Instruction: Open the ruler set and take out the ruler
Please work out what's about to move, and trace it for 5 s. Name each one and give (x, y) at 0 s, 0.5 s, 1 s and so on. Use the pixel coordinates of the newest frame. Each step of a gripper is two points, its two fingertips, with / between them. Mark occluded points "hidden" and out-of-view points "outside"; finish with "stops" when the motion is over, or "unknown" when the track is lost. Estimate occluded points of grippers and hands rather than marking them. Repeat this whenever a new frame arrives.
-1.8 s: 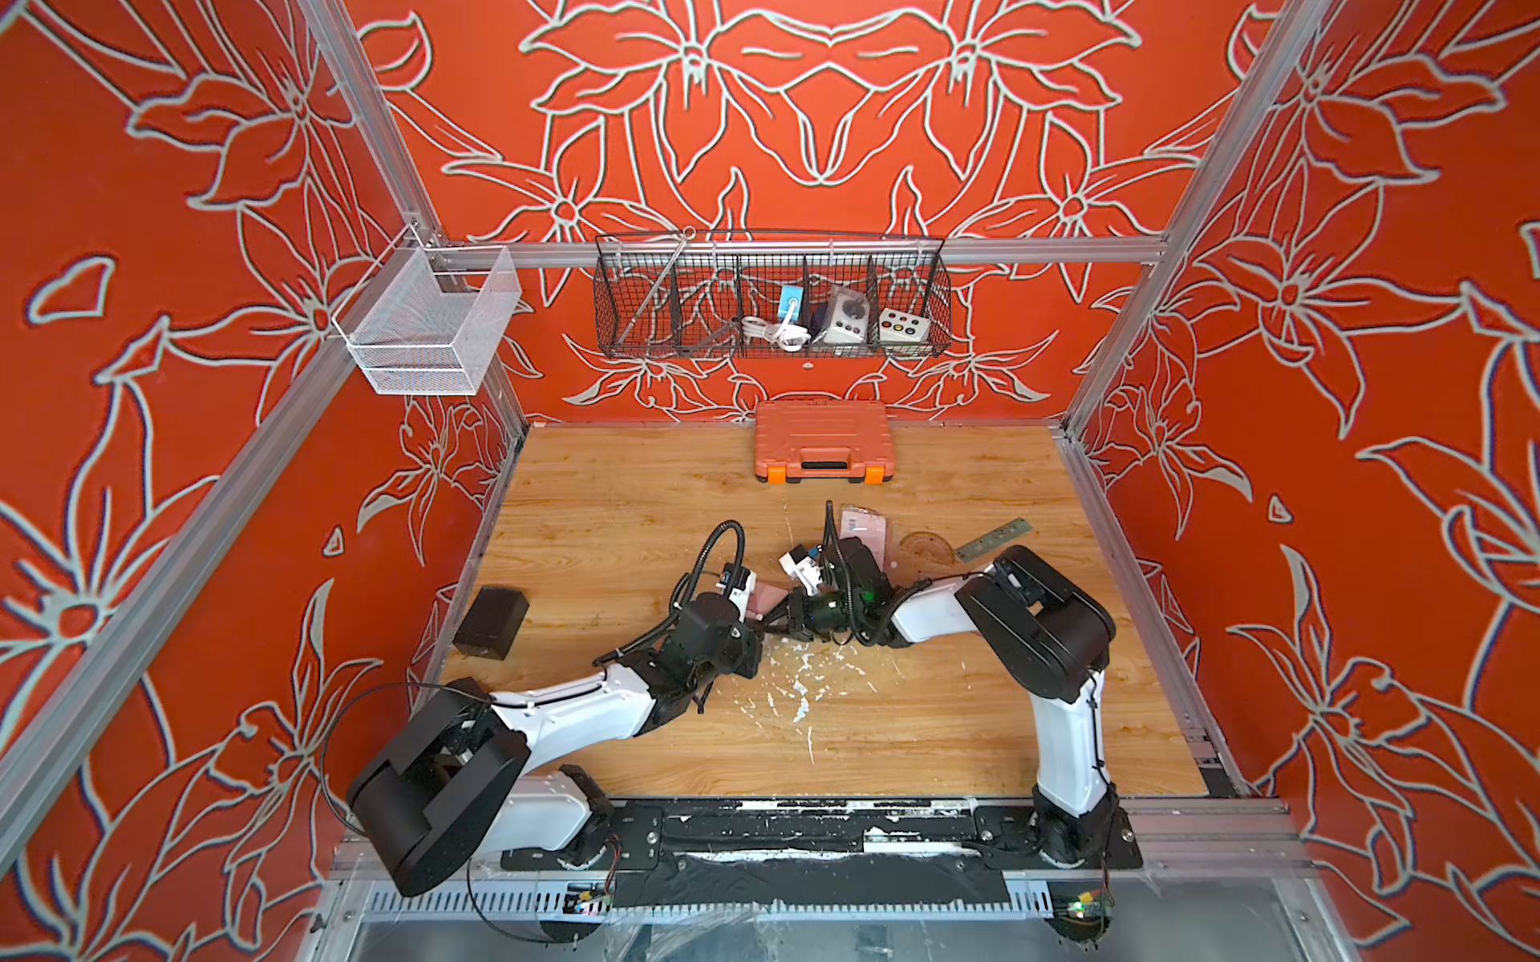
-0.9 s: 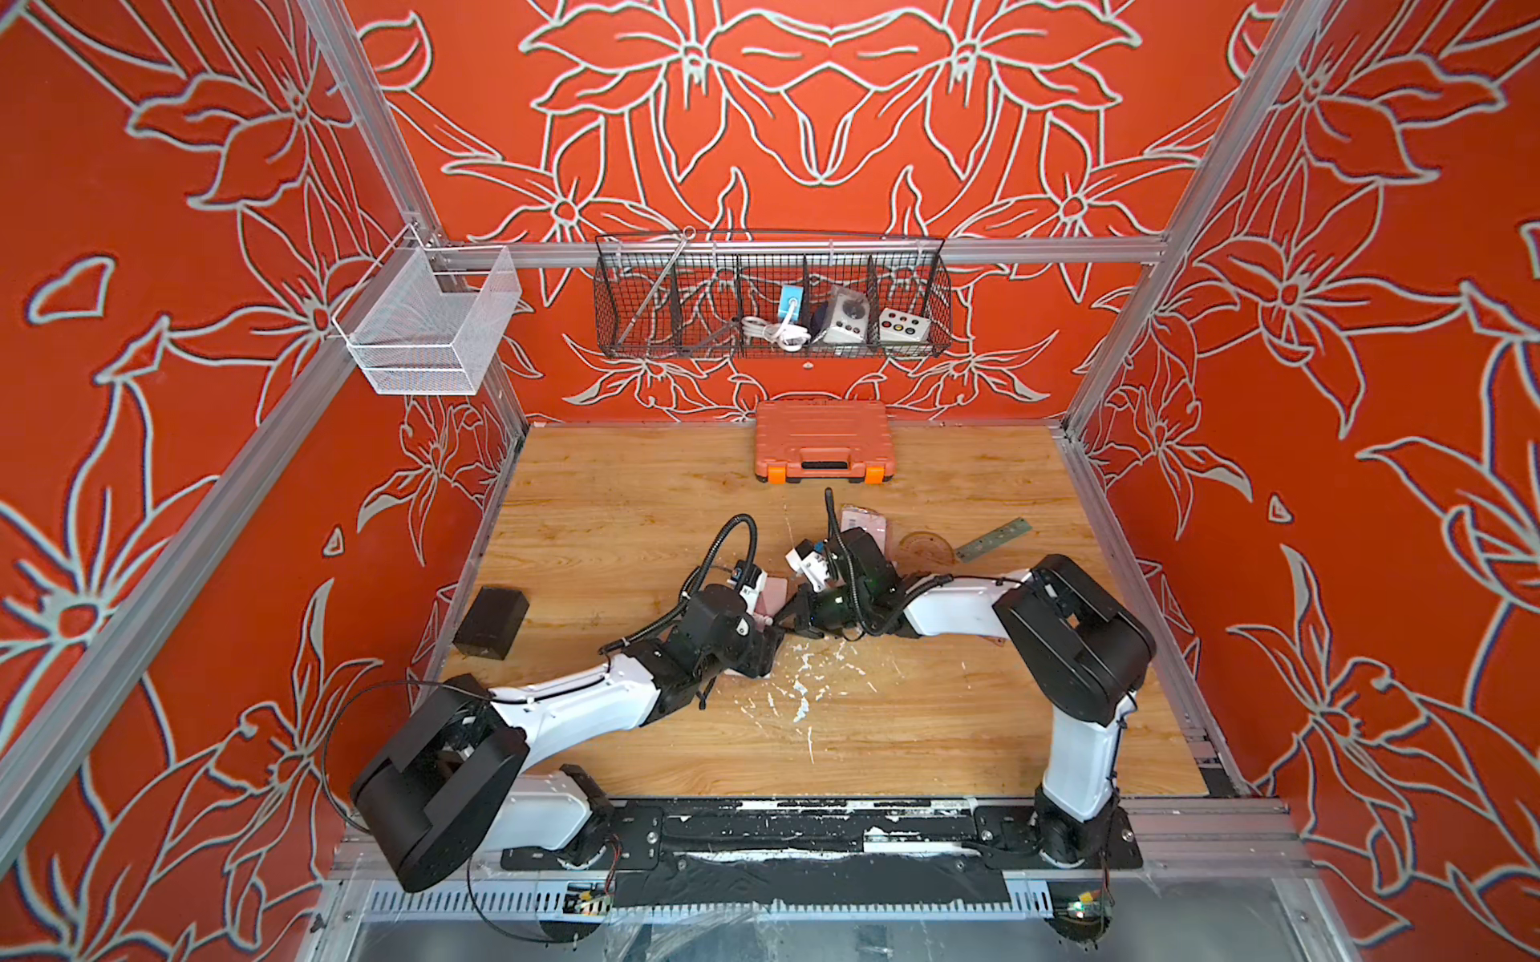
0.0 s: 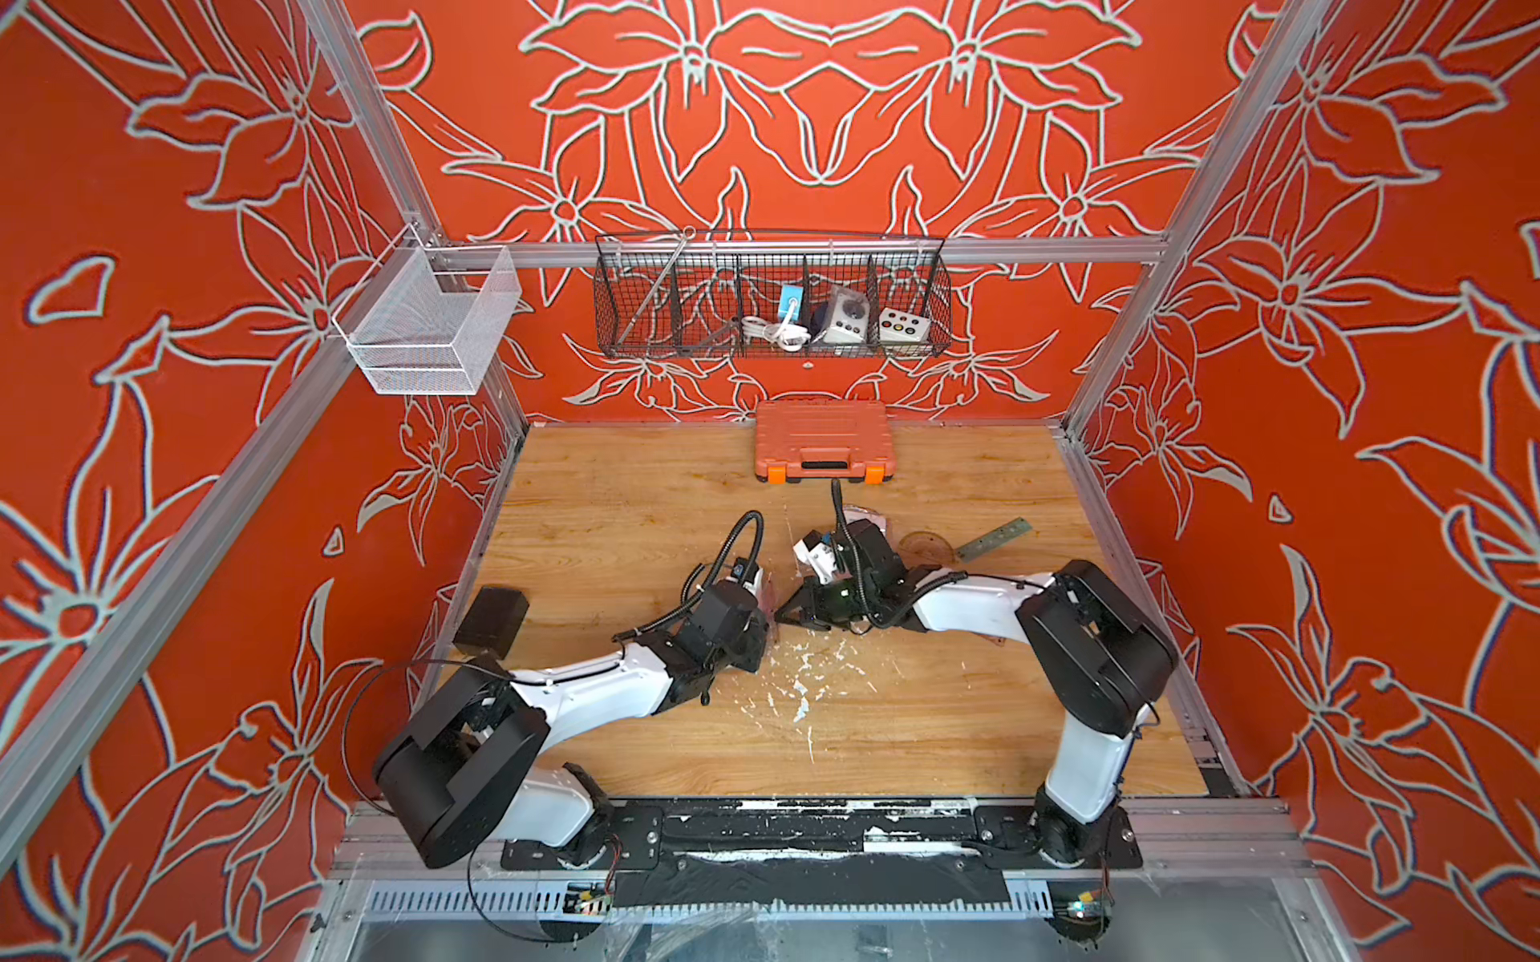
pink ruler set pouch: (753, 611) (741, 613) (734, 620) (733, 623) (732, 625) (724, 627) (719, 628) (724, 630) (761, 610) stops
translucent brown set square: (768, 608) (780, 584) (796, 575) (792, 576) (788, 577) hidden hidden hidden (794, 577) stops
left gripper: (758, 625)/(763, 633) (746, 628)/(751, 635) (736, 633)/(741, 640) (733, 630)/(738, 638) (730, 628)/(735, 636) (718, 626)/(721, 635) (712, 629)/(715, 638) (722, 628)/(724, 640) (742, 611)/(737, 630) (759, 611)/(755, 628) (751, 614)/(750, 628)
right gripper: (772, 613)/(777, 620) (794, 577)/(796, 584) (816, 565)/(818, 572) (812, 566)/(815, 573) (807, 567)/(812, 574) (760, 598)/(768, 610) (735, 613)/(746, 633) (743, 613)/(753, 635) (768, 603)/(775, 613) stops

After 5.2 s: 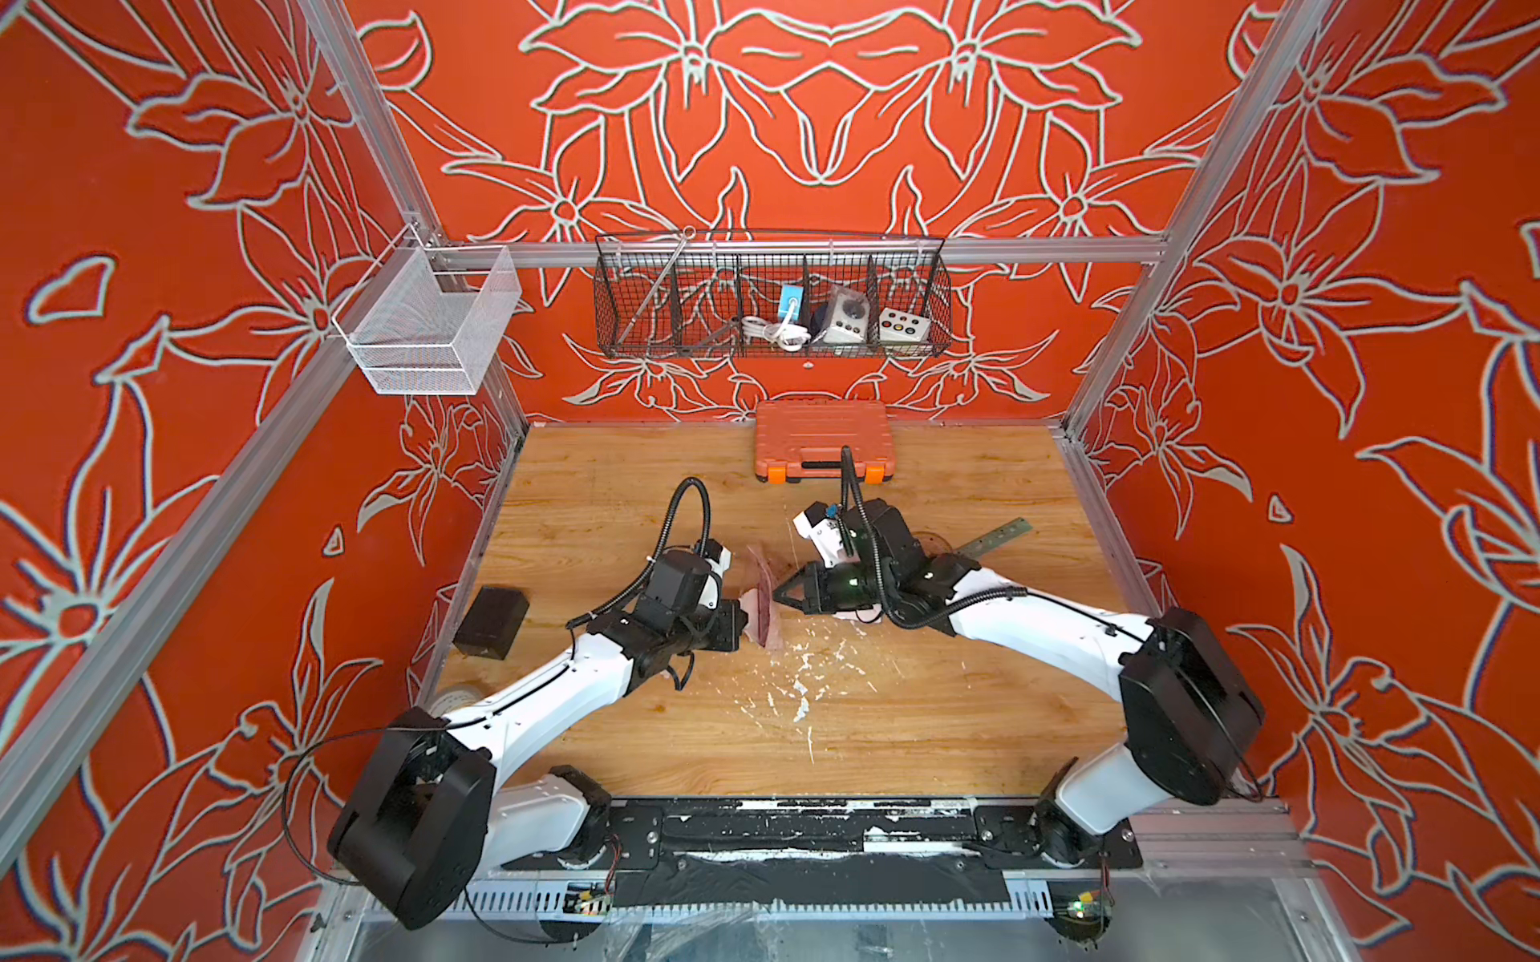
right gripper: (772, 594)/(775, 601) (770, 596)/(775, 604) (773, 591)/(775, 598) (776, 591)/(779, 598) (783, 603)/(787, 610) (786, 614)/(791, 621) (777, 602)/(782, 609) (762, 614)/(766, 621) (754, 618)/(758, 627) (751, 620)/(756, 630) (764, 609)/(769, 617)

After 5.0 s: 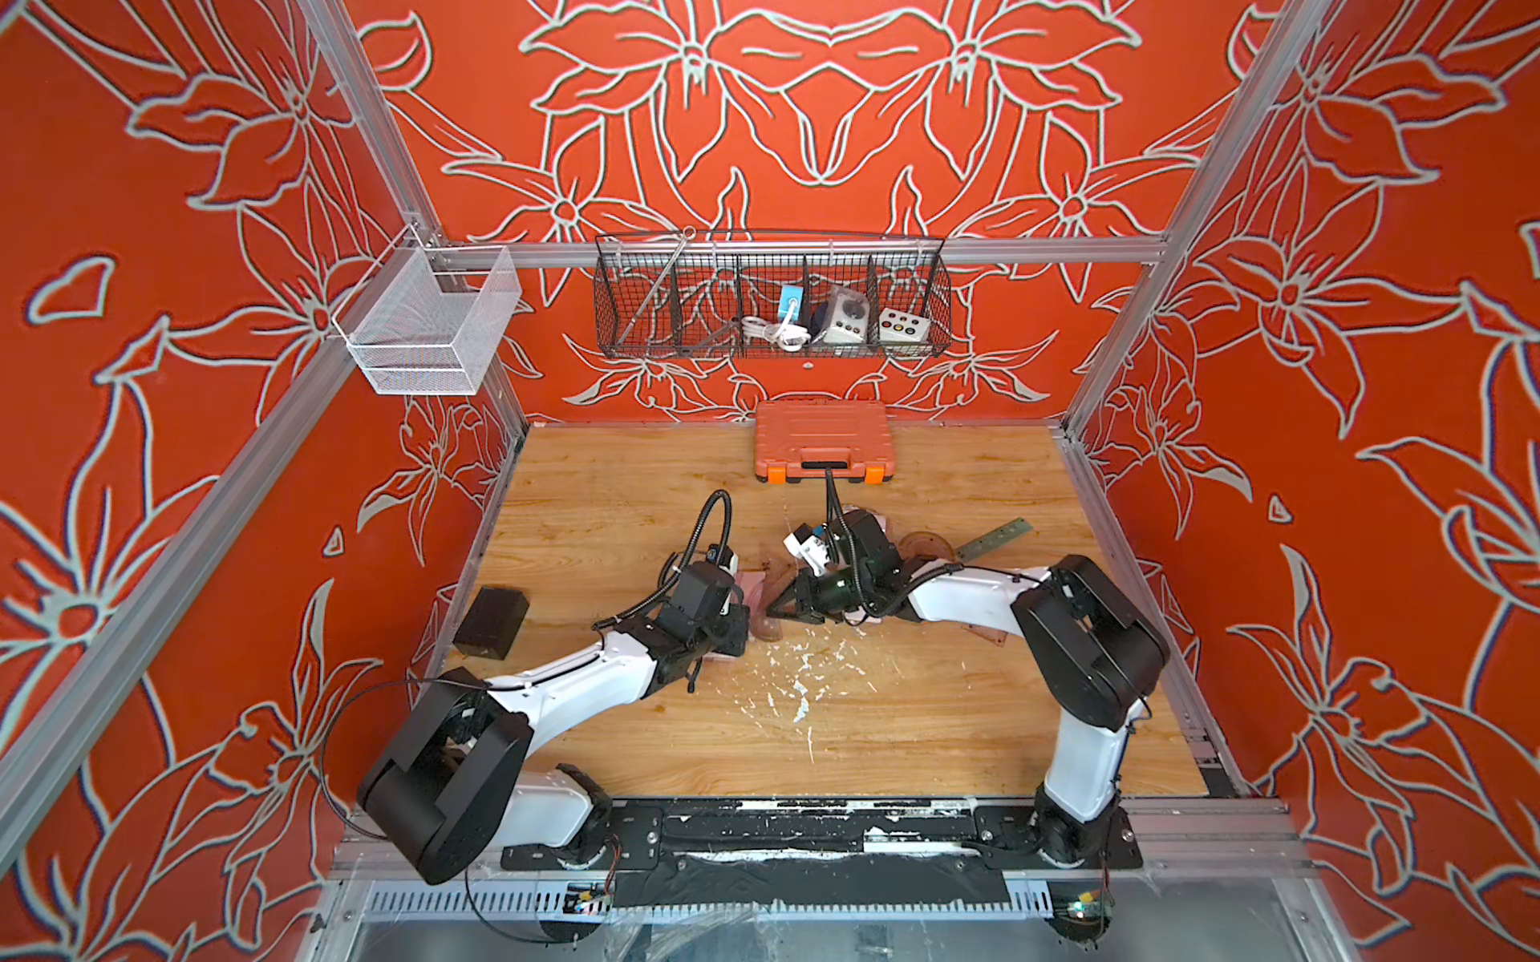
pink ruler set pouch: (739, 613) (713, 605) (692, 603) (697, 602) (714, 600) (723, 610) (730, 625) stops
translucent brown protractor: (768, 608) (781, 588) (764, 570) stops
left gripper: (741, 623)/(741, 633) (721, 616)/(722, 625) (704, 614)/(706, 623) (705, 619)/(707, 628) (717, 623)/(719, 633) (726, 626)/(729, 636) (734, 630)/(736, 640) stops
right gripper: (765, 608)/(770, 616) (780, 588)/(784, 595) (753, 568)/(757, 575) (744, 565)/(748, 572) (756, 573)/(759, 581) (737, 592)/(742, 601) (732, 579)/(740, 596) (750, 614)/(757, 628) stops

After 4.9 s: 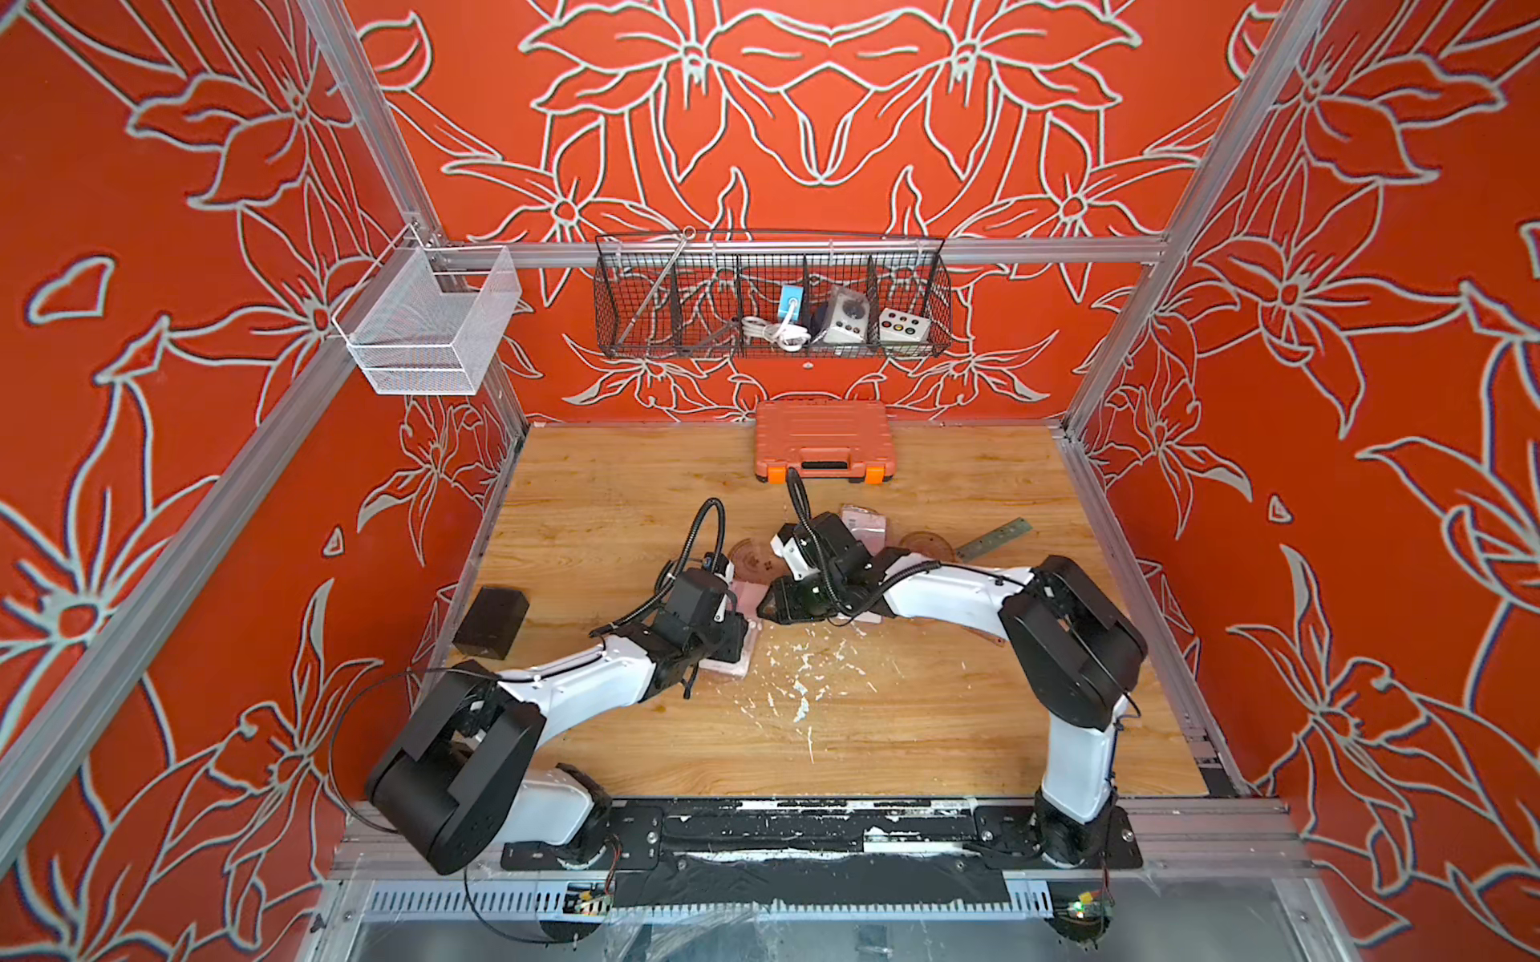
pink ruler set pouch: (734, 628) (737, 629) (739, 633) (736, 625) (736, 628) (744, 624) (746, 620) (749, 621) (751, 622) (757, 624) (767, 627)
right gripper: (756, 608)/(763, 620) (758, 618)/(765, 630) (765, 625)/(770, 635) (765, 620)/(770, 630) (768, 623)/(772, 630) (770, 618)/(775, 625) (770, 616)/(775, 623) (771, 618)/(775, 625) (773, 630)/(778, 637) (778, 637)/(783, 645) (784, 624)/(789, 633)

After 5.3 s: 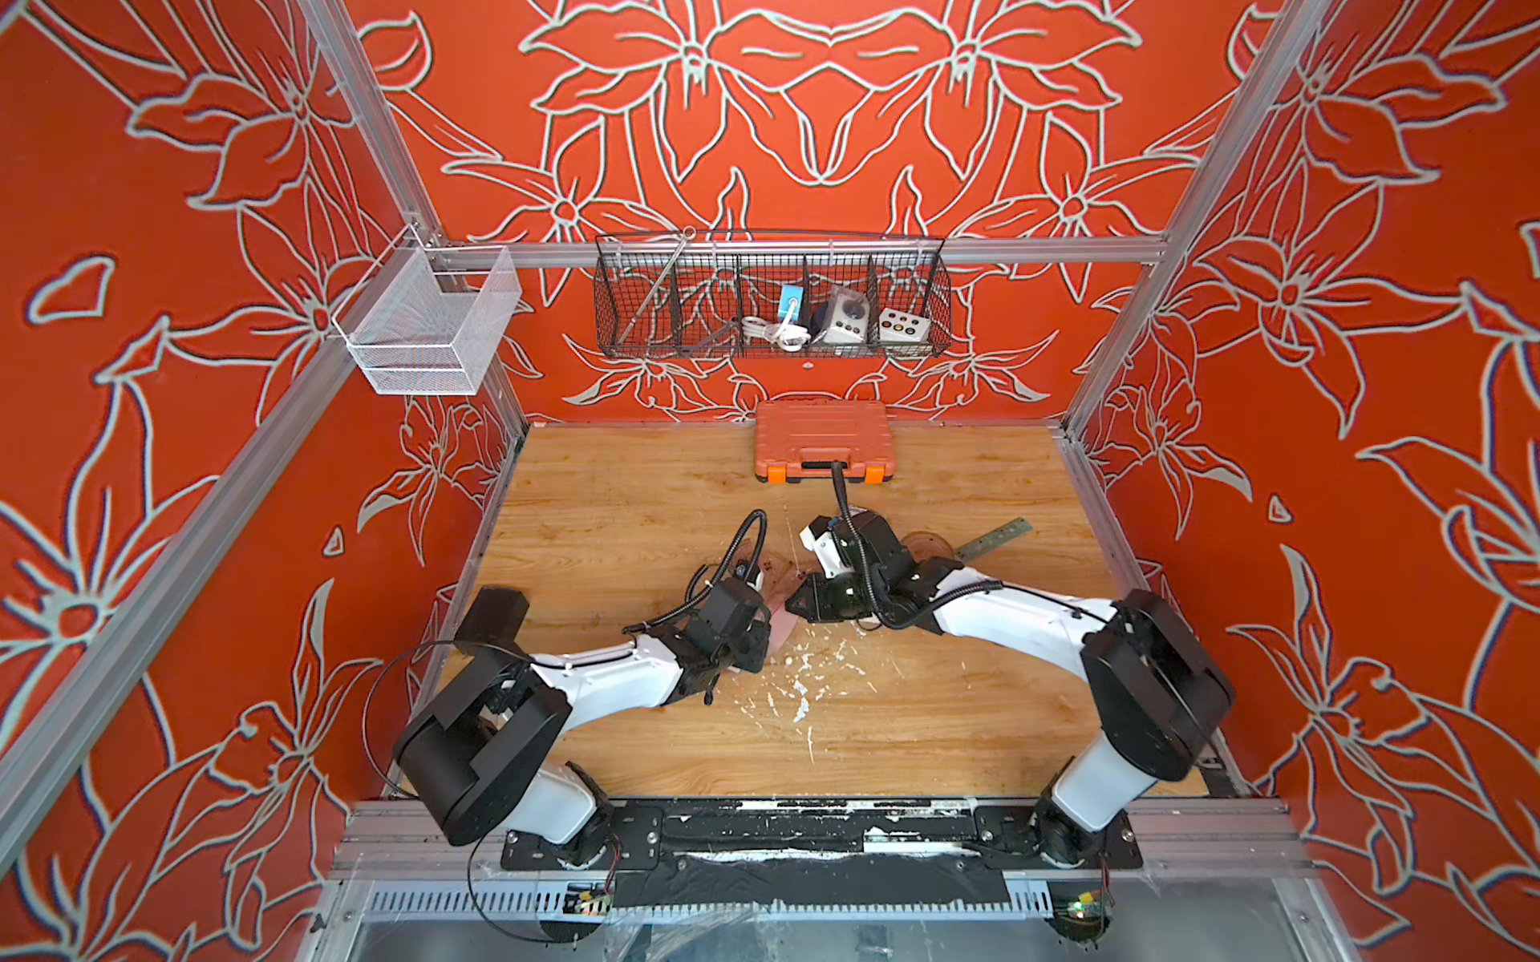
pink ruler set pouch: (770, 630) (766, 634) (758, 635) (741, 637) (728, 636) (721, 637) (726, 629) (727, 625) (737, 618) (750, 594) (756, 576)
left gripper: (763, 633)/(765, 642) (761, 634)/(763, 644) (753, 635)/(756, 645) (741, 642)/(744, 652) (730, 639)/(733, 650) (707, 629)/(707, 643) (715, 614)/(708, 632) (718, 615)/(711, 631) (718, 607)/(713, 621) (727, 599)/(723, 611) (736, 600)/(733, 608)
right gripper: (784, 604)/(789, 611) (772, 616)/(777, 625) (758, 611)/(765, 625) (744, 616)/(748, 628) (735, 616)/(741, 626) (727, 616)/(736, 625) (726, 608)/(739, 619) (724, 605)/(740, 616) (729, 600)/(750, 614) (741, 580)/(768, 598) (747, 563)/(778, 582)

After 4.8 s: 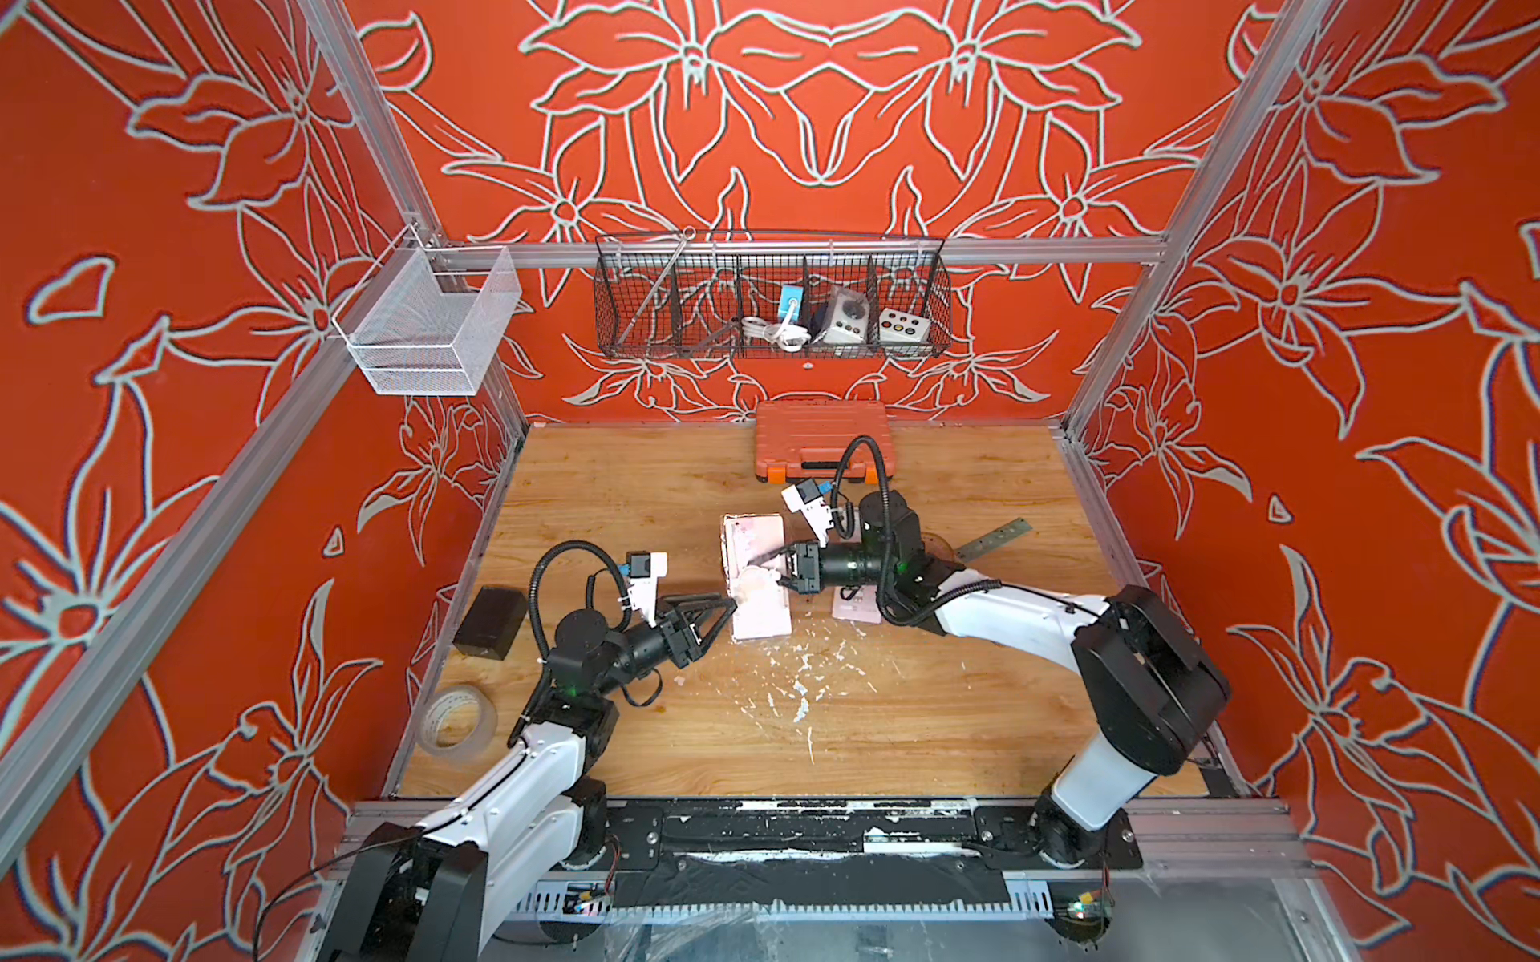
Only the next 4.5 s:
pink ruler set pouch: (756, 575) (756, 577) (751, 575) (681, 542) (680, 552) stops
translucent brown straight ruler: hidden hidden hidden (788, 568) (774, 605) (762, 636) stops
left gripper: (734, 599)/(731, 608) (738, 601)/(734, 608) (728, 594)/(725, 602) (674, 565)/(671, 577) (671, 564)/(669, 576) (663, 556)/(662, 572) (637, 543)/(646, 576) (636, 570)/(648, 608) (650, 586)/(657, 625) (646, 567)/(653, 605)
right gripper: (748, 563)/(777, 582) (747, 563)/(779, 581) (762, 562)/(776, 572) (786, 558)/(788, 565) (770, 591)/(776, 600) (760, 614)/(768, 625) (811, 571)/(819, 593) (917, 531)/(923, 566) (974, 551)/(981, 586) (981, 571)/(984, 607)

